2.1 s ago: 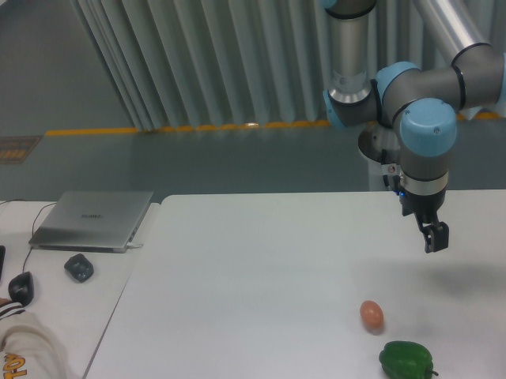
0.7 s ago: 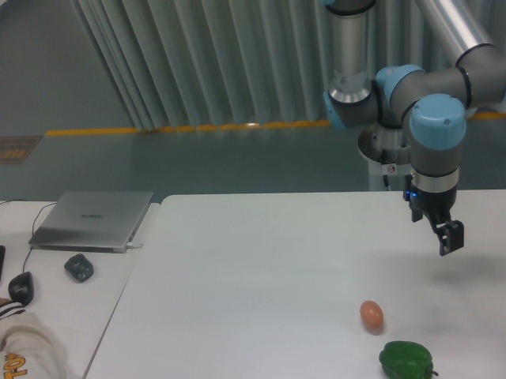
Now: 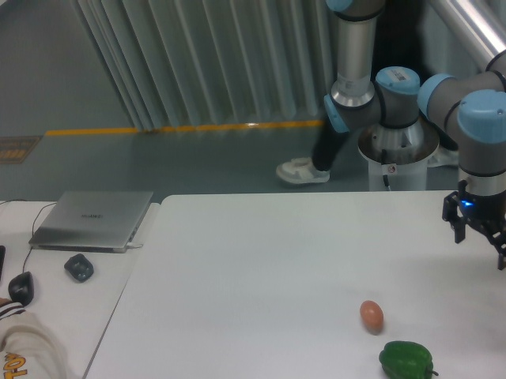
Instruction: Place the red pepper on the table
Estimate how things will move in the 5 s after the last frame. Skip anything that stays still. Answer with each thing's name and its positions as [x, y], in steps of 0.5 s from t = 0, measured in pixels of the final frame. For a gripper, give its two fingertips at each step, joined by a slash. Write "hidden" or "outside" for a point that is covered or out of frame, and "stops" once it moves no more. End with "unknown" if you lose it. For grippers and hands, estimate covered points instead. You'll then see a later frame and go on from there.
gripper: [504, 265]/[462, 241] outside/[481, 254] outside outside outside outside outside outside outside outside outside

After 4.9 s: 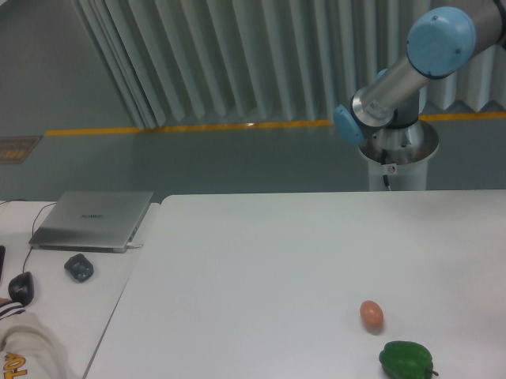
red bell pepper: hidden hidden hidden hidden hidden hidden hidden hidden [472, 261] [422, 270] [413, 284]
gripper: outside outside outside outside outside outside outside outside/[500, 259] [492, 263]/[461, 254] [433, 274]/[412, 260] [424, 289]/[401, 276]

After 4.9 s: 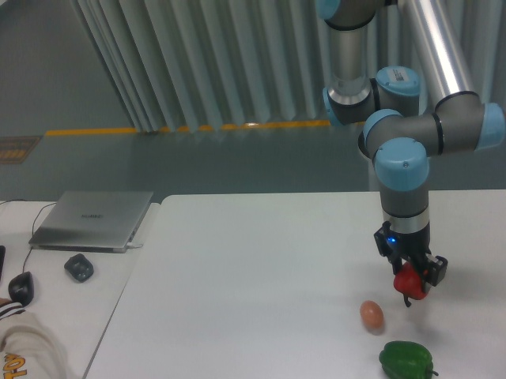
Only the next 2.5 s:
red bell pepper: [410, 282] [421, 293] [445, 296] [459, 298] stops
gripper: [423, 286]/[401, 272] [429, 295]/[406, 284] [440, 296]/[413, 285] [443, 300]/[404, 284] [443, 301]/[404, 285] [450, 278]/[425, 249]

